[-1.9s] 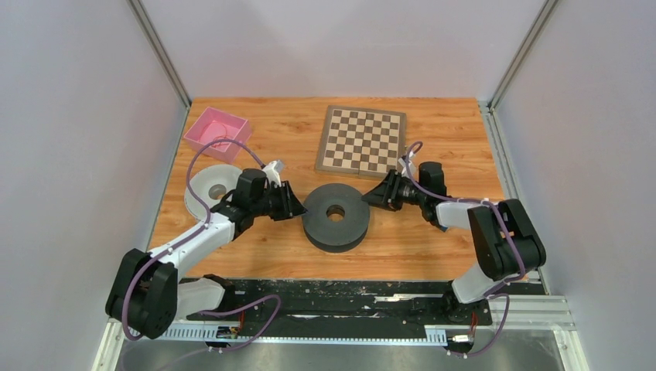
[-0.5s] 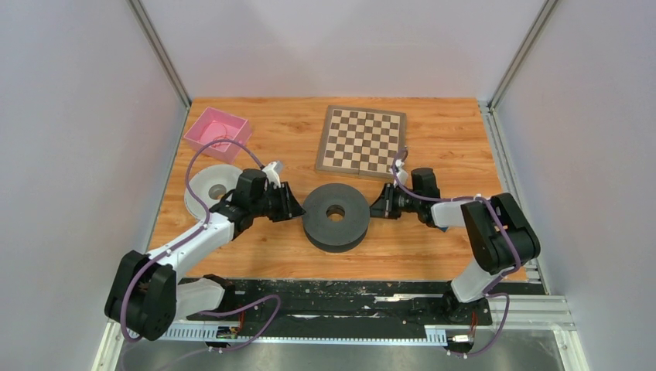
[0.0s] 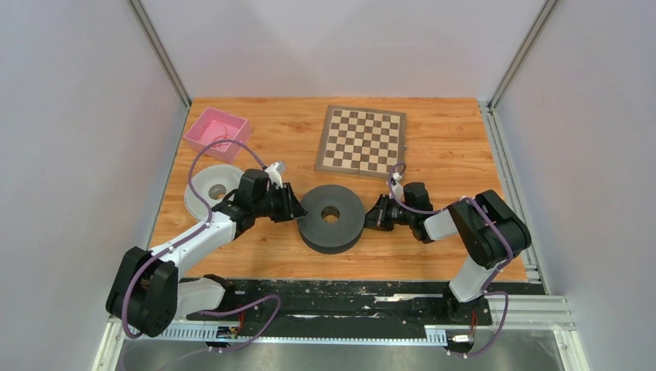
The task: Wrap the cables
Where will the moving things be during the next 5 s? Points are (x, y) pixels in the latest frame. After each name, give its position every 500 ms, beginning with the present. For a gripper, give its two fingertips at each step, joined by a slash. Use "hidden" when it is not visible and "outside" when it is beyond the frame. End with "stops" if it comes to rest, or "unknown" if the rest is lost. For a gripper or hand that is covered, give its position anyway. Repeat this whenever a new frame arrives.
dark grey spool: (331, 218) (329, 218) (327, 218) (324, 217) (321, 215) (319, 215) (318, 215) (318, 215) (321, 215) (332, 213) (363, 210)
robot's left gripper: (303, 214)/(308, 213) (307, 214)/(311, 213) (309, 216)/(313, 215) (310, 216)/(315, 215) (310, 216)/(314, 215) (312, 207)/(316, 207) (297, 186)/(302, 186) (269, 193)/(276, 191) (278, 217)/(279, 217) (297, 213)/(297, 213) (323, 213)/(323, 213)
robot's right gripper: (356, 222)/(356, 222) (346, 225)/(346, 225) (344, 224)/(344, 224) (343, 220)/(343, 221) (345, 217)/(347, 221) (358, 208)/(362, 212) (351, 204)/(359, 208) (341, 208)/(349, 212) (362, 183)/(373, 185) (380, 175)/(394, 175) (383, 177)/(397, 177)

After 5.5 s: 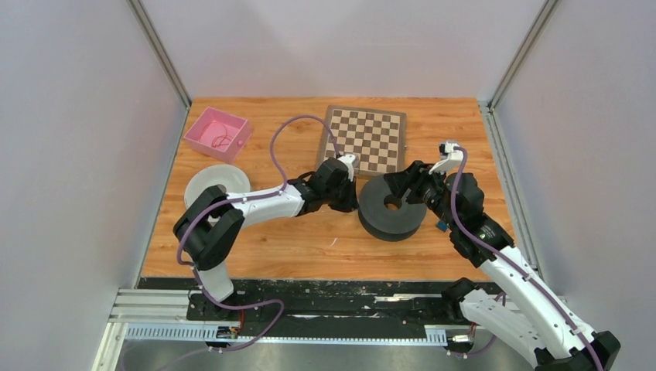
white spool: (217, 193) (220, 194) (222, 195) (222, 195) (225, 194) (271, 189) (293, 190) (295, 191) (295, 191) (302, 189) (315, 187)
thin orange cable: (220, 139) (220, 139) (220, 139) (220, 139) (220, 139) (220, 139) (220, 139) (220, 140) (220, 140) (220, 125) (226, 98)
robot's left gripper: (358, 206)/(358, 206) (279, 161)/(284, 161) (200, 189)/(215, 181) (192, 188)/(209, 178) (199, 168)/(217, 161) (197, 129)/(210, 124) (216, 136)/(226, 134) (219, 148)/(228, 146) (222, 143)/(222, 143) (211, 120)/(211, 120) (206, 89)/(206, 89)
robot's right gripper: (385, 176)/(399, 176) (367, 183)/(379, 182) (282, 203)/(295, 201) (245, 194)/(256, 194) (244, 194)/(244, 194) (286, 188)/(287, 187) (307, 193)/(308, 192) (308, 193)/(309, 193) (308, 192)/(309, 192) (309, 191)/(309, 191) (319, 179)/(320, 179)

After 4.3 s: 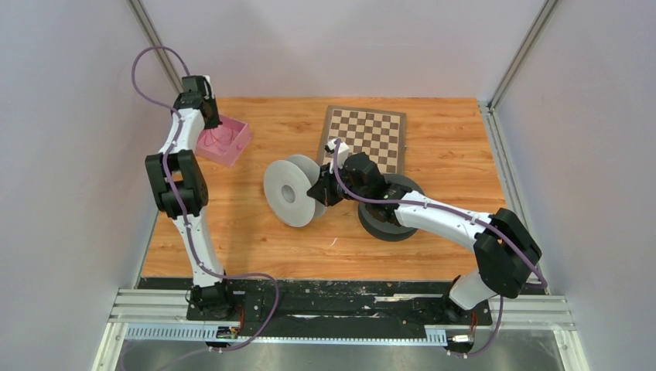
white spool: (295, 191) (309, 188) (323, 186) (314, 185) (305, 185) stops
thin orange cable: (217, 137) (223, 111) (230, 84) (244, 112) (259, 141) (276, 149) (292, 153) (318, 162) (352, 175) (356, 176) (334, 169)
robot's left gripper: (214, 126)/(214, 126) (211, 117)/(211, 117) (224, 79)/(224, 79) (257, 146)/(257, 146) (261, 143)/(261, 143) (275, 139)/(275, 139) (292, 147)/(292, 147) (282, 147)/(286, 148) (285, 139)/(293, 143) (310, 154)/(318, 165) (332, 161)/(335, 167)
robot's right gripper: (308, 192)/(309, 191) (311, 188)/(312, 188) (316, 185)/(317, 185) (294, 181)/(297, 181) (282, 176)/(292, 174) (296, 122)/(313, 120) (285, 129)/(292, 129) (333, 97)/(333, 97) (350, 77)/(350, 77) (329, 145)/(330, 145) (323, 148)/(324, 148)

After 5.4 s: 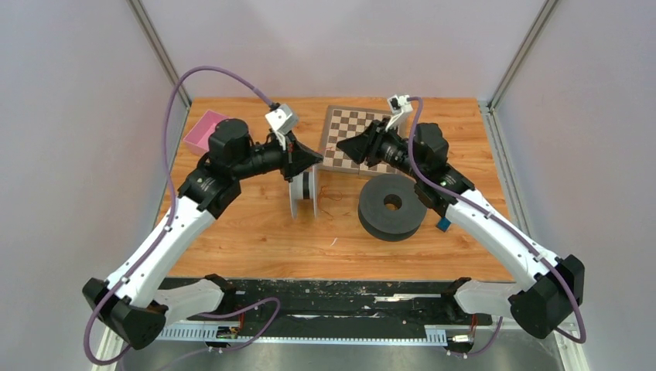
thin orange cable: (326, 187) (323, 197) (323, 200) (325, 191) (322, 181) (319, 157) (311, 138) (261, 171) (256, 176) (280, 176) (287, 199)
robot's left gripper: (324, 158)/(324, 158) (318, 144)/(318, 144) (319, 144)/(319, 144) (312, 137)/(312, 137) (309, 137)/(309, 137) (309, 135)/(309, 135) (288, 129)/(288, 129) (240, 128)/(240, 128) (261, 126)/(261, 126) (285, 131)/(285, 131) (302, 142)/(302, 142)
robot's right gripper: (338, 143)/(344, 142) (338, 215)/(347, 206) (329, 219)/(338, 211) (345, 200)/(346, 200) (329, 198)/(340, 186) (319, 182)/(331, 168) (352, 138)/(353, 137) (443, 119)/(445, 120) (439, 111)/(447, 114) (326, 161)/(333, 137) (289, 165)/(292, 146)

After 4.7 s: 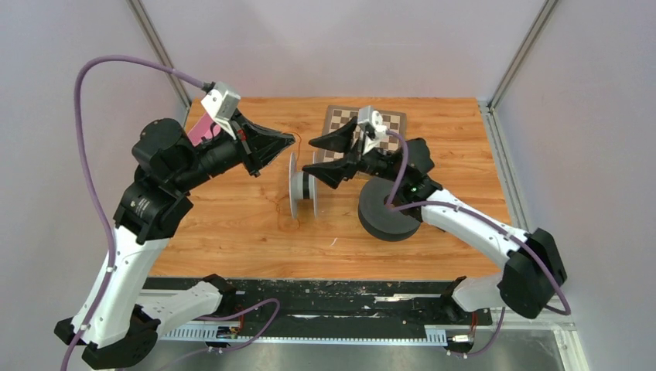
thin orange cable: (287, 191) (286, 206) (286, 212) (286, 214) (286, 217) (288, 219) (294, 215) (308, 206) (331, 205) (351, 215) (346, 219)
robot's left gripper: (295, 137)/(295, 137) (301, 144)/(301, 144) (307, 158)/(307, 158) (293, 163)/(303, 172) (298, 168)/(307, 178) (307, 178)/(307, 178) (307, 172)/(307, 172) (280, 158)/(293, 163) (289, 174)/(297, 176) (288, 176)/(288, 176) (274, 170)/(286, 173)
robot's right gripper: (304, 165)/(310, 141) (293, 157)/(296, 143) (305, 140)/(305, 139) (304, 160)/(304, 159) (309, 173)/(309, 173) (305, 180)/(306, 178) (310, 195)/(310, 194) (354, 163)/(354, 162) (379, 154)/(379, 153) (341, 184)/(341, 183) (321, 176)/(321, 176)

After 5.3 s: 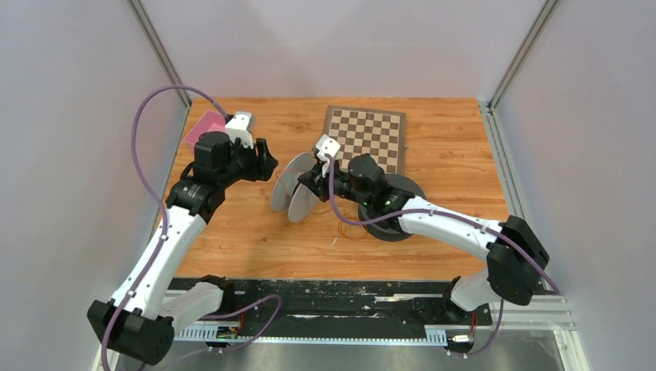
robot's left gripper: (262, 159)/(278, 162) (259, 168)/(277, 174) (264, 180)/(282, 186) (268, 173)/(285, 177) (272, 173)/(284, 176) (277, 175)/(284, 177) (282, 177)/(285, 178) (284, 176)/(285, 176) (284, 176)/(285, 176) (283, 175)/(288, 177) (281, 178)/(289, 181)
robot's right gripper: (299, 178)/(299, 178) (295, 173)/(296, 173) (295, 173)/(296, 173) (295, 174)/(295, 173) (294, 173)/(295, 172) (300, 167)/(300, 166) (302, 165)/(303, 164) (308, 159)/(309, 158) (320, 154)/(320, 153) (320, 160)/(321, 159) (322, 165)/(322, 164)

